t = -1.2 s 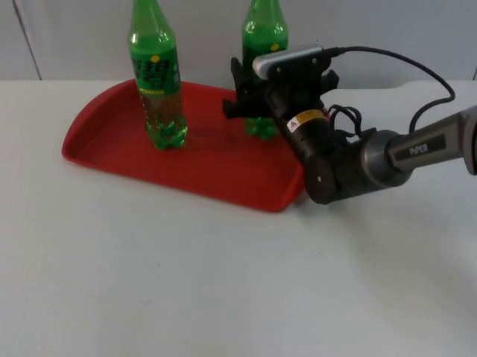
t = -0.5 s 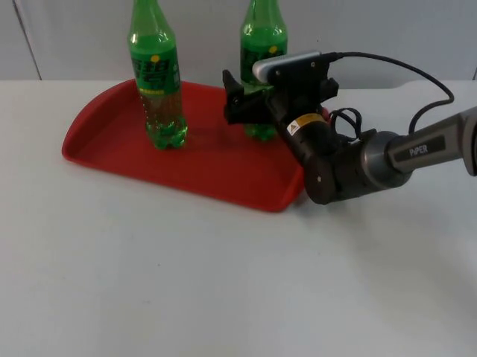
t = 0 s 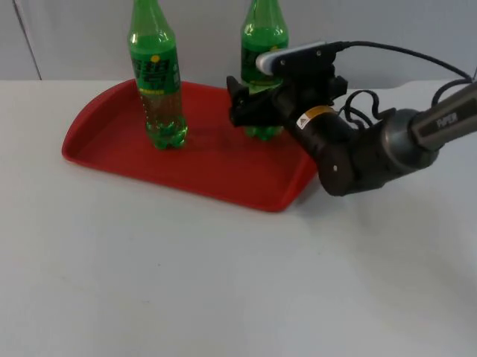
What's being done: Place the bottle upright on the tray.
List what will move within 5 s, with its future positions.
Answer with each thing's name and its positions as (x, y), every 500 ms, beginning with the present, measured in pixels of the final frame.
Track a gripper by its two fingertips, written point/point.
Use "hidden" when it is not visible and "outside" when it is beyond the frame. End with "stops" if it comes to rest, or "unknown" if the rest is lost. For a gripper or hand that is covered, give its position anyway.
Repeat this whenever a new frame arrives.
robot's right gripper: (236, 81)/(288, 69) (260, 82)/(316, 67) (285, 115)/(342, 98) (298, 118)/(357, 100) (335, 102)/(398, 81) (407, 67)/(475, 40) outside outside outside stops

